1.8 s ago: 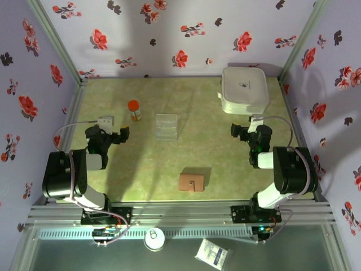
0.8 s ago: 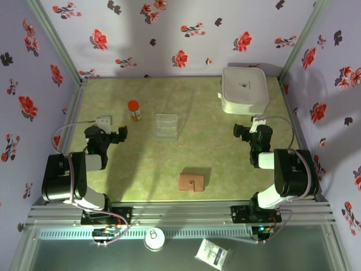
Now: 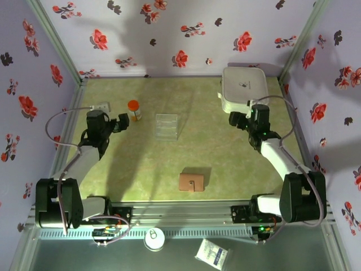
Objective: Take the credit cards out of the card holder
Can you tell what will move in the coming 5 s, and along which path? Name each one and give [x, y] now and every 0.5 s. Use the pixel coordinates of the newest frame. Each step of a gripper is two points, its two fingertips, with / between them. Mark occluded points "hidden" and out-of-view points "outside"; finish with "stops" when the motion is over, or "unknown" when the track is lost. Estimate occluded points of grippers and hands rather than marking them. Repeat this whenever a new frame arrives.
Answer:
brown leather card holder: [191, 182] [191, 182] [191, 182] [191, 182] [192, 182] [194, 179] [195, 177] [196, 176] [196, 175] [188, 167] [176, 155]
robot's left gripper: [105, 119]/[124, 115] [129, 122]/[144, 117] [134, 125]/[149, 120] [134, 127]/[149, 122] [134, 124]/[150, 119] [134, 124]/[150, 119] [133, 123]/[149, 118] [132, 124]/[148, 120] [131, 128]/[148, 124] [129, 128]/[146, 123] [129, 137]/[145, 130]
robot's right gripper: [234, 115]/[250, 118] [211, 125]/[223, 129] [191, 159]/[205, 158] [179, 194]/[192, 191] [176, 194]/[192, 192] [185, 181]/[205, 181] [191, 172]/[210, 173] [186, 169]/[206, 172] [188, 173]/[204, 176] [180, 164]/[196, 166] [169, 156]/[184, 154]

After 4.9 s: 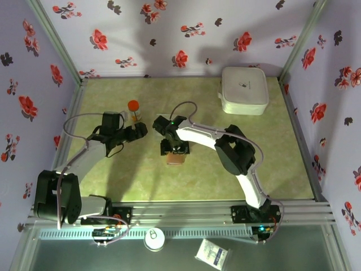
robot's left gripper: [129, 136]/[145, 129] [130, 139]/[145, 132] [143, 141]/[152, 135] [167, 147]/[167, 147] [169, 151]/[169, 151] [164, 153]/[164, 153] [163, 153]/[163, 153] [164, 153]/[164, 153] [172, 153]/[172, 153] stops
robot's right gripper: [168, 154]/[183, 153] [168, 159]/[185, 157] [170, 156]/[188, 155] [178, 153]/[192, 153] [173, 154]/[180, 154] [173, 156]/[179, 155] [175, 157]/[181, 156] [176, 157]/[180, 157] [177, 157]/[180, 157] [178, 156]/[181, 156] [187, 156]/[191, 156]

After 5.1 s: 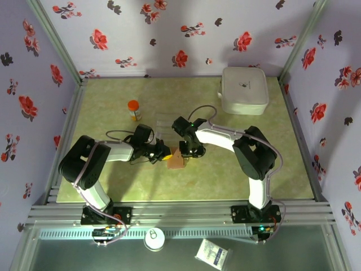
brown leather card holder: [176, 158] [176, 158] [180, 157] [184, 155] [187, 154] [184, 154] [178, 155] [175, 153] stops
robot's left gripper: [172, 155]/[172, 155] [172, 155]/[172, 154] [165, 138]/[165, 138] [156, 131]/[156, 130] [154, 125]/[154, 124] [153, 124]/[153, 123] [148, 125]/[149, 125] [149, 129]/[149, 129] [157, 137]/[157, 137] [162, 148]/[162, 148] [160, 152]/[160, 152]
robot's right gripper: [188, 157]/[191, 157] [186, 157]/[188, 158] [188, 155]/[190, 155] [195, 149]/[197, 149] [193, 145]/[195, 145] [187, 144]/[188, 144] [176, 144]/[176, 144] [176, 141]/[177, 141] [195, 150]/[195, 150] [196, 154]/[196, 154] [197, 153]/[197, 153]

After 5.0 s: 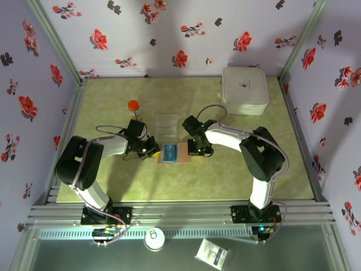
robot's right gripper: [197, 154]/[197, 154] [202, 153]/[203, 153] [202, 151]/[204, 151] [204, 153]/[209, 153] [204, 153]/[211, 152] [193, 143]/[202, 142] [181, 149]/[189, 149] [183, 152]/[186, 152] [180, 151]/[183, 151] [173, 147]/[175, 148] [169, 148]/[172, 149]

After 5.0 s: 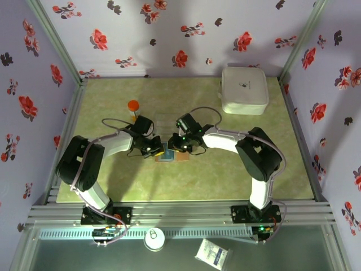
blue credit card: [167, 151] [167, 151] [168, 151] [168, 151] [170, 151] [171, 151] [172, 151] [172, 151] [173, 151] [175, 151] [178, 151]
robot's right gripper: [169, 148]/[172, 149] [170, 149]/[173, 150] [170, 150]/[173, 151] [171, 150]/[174, 151] [173, 150]/[177, 151] [177, 149]/[181, 150] [175, 149]/[179, 151] [176, 149]/[180, 151] [174, 149]/[176, 150] [176, 149]/[176, 149] [181, 149]/[181, 149]

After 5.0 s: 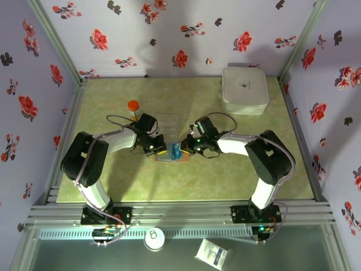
blue credit card: [177, 151] [185, 140] [178, 131] [168, 127] [167, 128] [172, 130] [182, 131] [182, 135] stops
clear acrylic card stand: [167, 127] [167, 127] [167, 127] [167, 127] [167, 127] [171, 126] [181, 126] stops
robot's left gripper: [165, 151]/[166, 151] [159, 141]/[159, 141] [144, 141]/[144, 141] [142, 140]/[142, 140] [142, 139]/[142, 139] [142, 141]/[142, 141] [143, 142]/[143, 142] [143, 142]/[143, 142] [143, 143]/[143, 143] [143, 143]/[143, 142] [144, 145]/[144, 145]
robot's right gripper: [181, 149]/[181, 149] [187, 138]/[187, 138] [178, 131]/[178, 131] [167, 124]/[167, 124] [165, 127]/[166, 127] [172, 128]/[172, 128] [181, 130]/[181, 129] [181, 133]/[181, 133] [180, 136]/[180, 134] [182, 129]/[183, 126] [187, 141]/[187, 141]

